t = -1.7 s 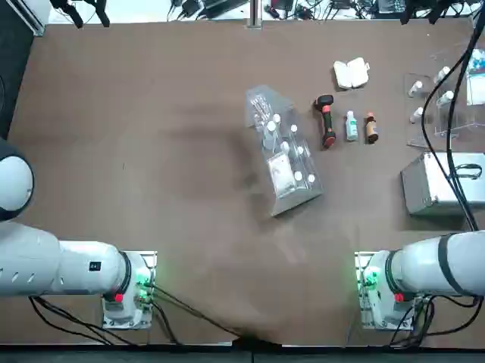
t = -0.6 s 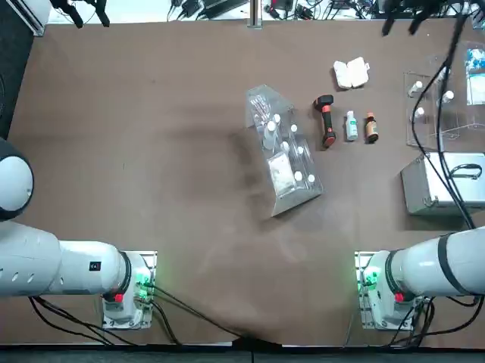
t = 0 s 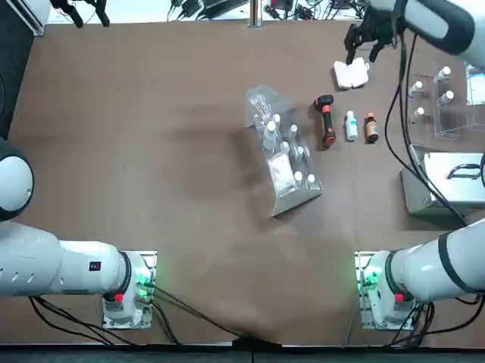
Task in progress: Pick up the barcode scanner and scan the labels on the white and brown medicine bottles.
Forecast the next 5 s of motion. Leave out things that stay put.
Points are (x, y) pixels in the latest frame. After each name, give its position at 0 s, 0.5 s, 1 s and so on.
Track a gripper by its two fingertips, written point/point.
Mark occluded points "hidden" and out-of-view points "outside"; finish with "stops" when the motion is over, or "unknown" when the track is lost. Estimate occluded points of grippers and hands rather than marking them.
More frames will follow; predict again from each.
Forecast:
black and orange barcode scanner: (326, 119) (326, 119) (326, 119) (326, 119) (326, 119) (326, 119) (326, 119) (326, 119) (326, 119) (328, 117) (338, 108)
right gripper: (349, 64)/(372, 61) (339, 78)/(362, 76) (329, 92)/(351, 91) (320, 106)/(341, 105) (319, 111)/(339, 110) (318, 116)/(338, 116) (319, 120)/(336, 119) (320, 123)/(335, 122) (321, 125)/(334, 125) (323, 123)/(333, 123) (332, 114)/(342, 114)

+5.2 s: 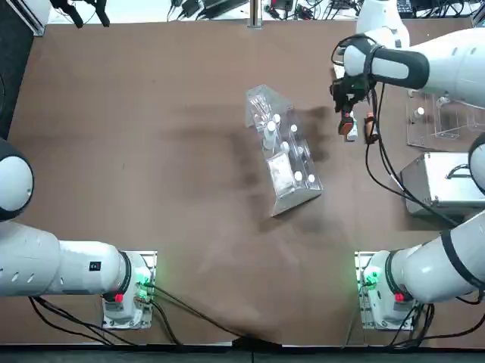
black and orange barcode scanner: (343, 106) (361, 116) (368, 126) (369, 132) (369, 134) (373, 130) (387, 128) (395, 130) (395, 131) (394, 131) (388, 125)
right gripper: (338, 112)/(348, 112) (355, 123)/(365, 122) (361, 133)/(372, 131) (362, 140)/(373, 138) (362, 141)/(373, 139) (366, 138)/(377, 136) (382, 136)/(393, 134) (391, 138)/(402, 135) (390, 139)/(401, 136) (389, 139)/(400, 136) (383, 133)/(394, 130)

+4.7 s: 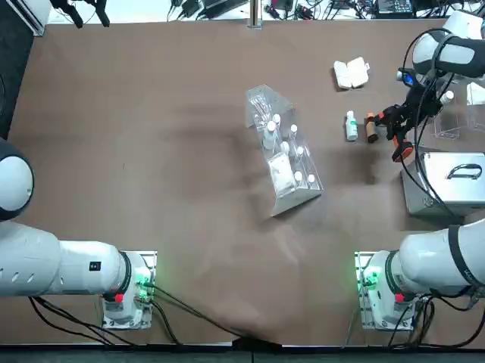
black and orange barcode scanner: (394, 131) (385, 122) (377, 113) (360, 114) (344, 115) (327, 116) (324, 120) stops
right gripper: (389, 139)/(400, 136) (380, 130)/(391, 127) (371, 121)/(383, 119) (355, 121)/(366, 120) (338, 121)/(349, 121) (322, 122)/(332, 122) (319, 126)/(329, 126) (315, 119)/(331, 119) (325, 90)/(346, 91) (351, 55)/(374, 57) (381, 24)/(407, 27)

